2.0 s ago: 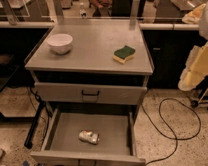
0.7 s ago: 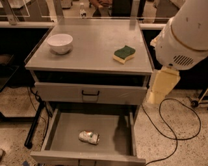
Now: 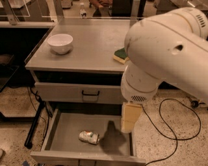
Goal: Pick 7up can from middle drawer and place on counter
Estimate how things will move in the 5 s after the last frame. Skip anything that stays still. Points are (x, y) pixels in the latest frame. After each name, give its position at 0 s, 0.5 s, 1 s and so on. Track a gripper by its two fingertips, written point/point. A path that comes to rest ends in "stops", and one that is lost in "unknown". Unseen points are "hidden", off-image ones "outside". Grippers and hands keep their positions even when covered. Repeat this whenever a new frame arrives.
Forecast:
robot gripper: (125, 131)/(128, 81) (123, 136)/(126, 88) (118, 141)/(121, 97) (111, 145)/(114, 107) (104, 149)/(108, 117) (96, 145)/(102, 115) (93, 143)/(99, 114) (91, 147)/(98, 119) (90, 146)/(97, 120) (89, 145)/(97, 120) (90, 146)/(98, 121)

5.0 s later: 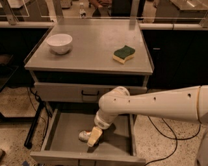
robot gripper: (90, 146)/(98, 121) (91, 143)/(100, 121) (92, 144)/(100, 122) (89, 146)/(97, 124) (88, 148)/(96, 125) (86, 150)/(93, 128) (85, 151)/(93, 129) (87, 148)/(93, 133) (89, 144)/(93, 136) stops

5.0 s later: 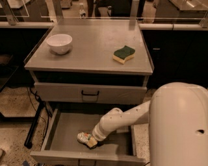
silver 7up can: (87, 140) (87, 140) (87, 137) (89, 132) (94, 122) (94, 120) (96, 112) (97, 105) (97, 102) (98, 91) (98, 82)
robot gripper: (89, 146)/(93, 137) (90, 148)/(94, 138) (90, 146)/(94, 136) (92, 141)/(96, 131) (97, 132)/(101, 121) (98, 129)/(102, 118) (99, 123)/(103, 111) (101, 115)/(105, 103) (101, 113)/(105, 101) (101, 104)/(105, 90) (102, 96)/(106, 81)

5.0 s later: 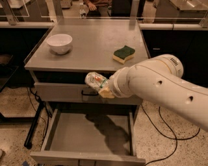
silver 7up can: (98, 82) (99, 73) (98, 62) (96, 54) (93, 53) (89, 51) (86, 51) (87, 50) (90, 46) (92, 47) (93, 48)
robot gripper: (102, 96)/(106, 81) (102, 86)/(106, 72) (102, 75)/(106, 60) (99, 65)/(104, 51) (95, 63)/(100, 49) (91, 60)/(96, 47) (87, 59)/(93, 46) (87, 57)/(93, 44) (90, 52)/(96, 40) (92, 53)/(97, 41) (93, 54)/(98, 42)

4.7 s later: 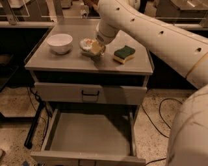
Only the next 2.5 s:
robot gripper: (93, 53)/(98, 41) (93, 54)/(98, 42) (93, 55)/(98, 43) (93, 55)/(98, 43) (93, 55)/(99, 43) (91, 59)/(101, 39)

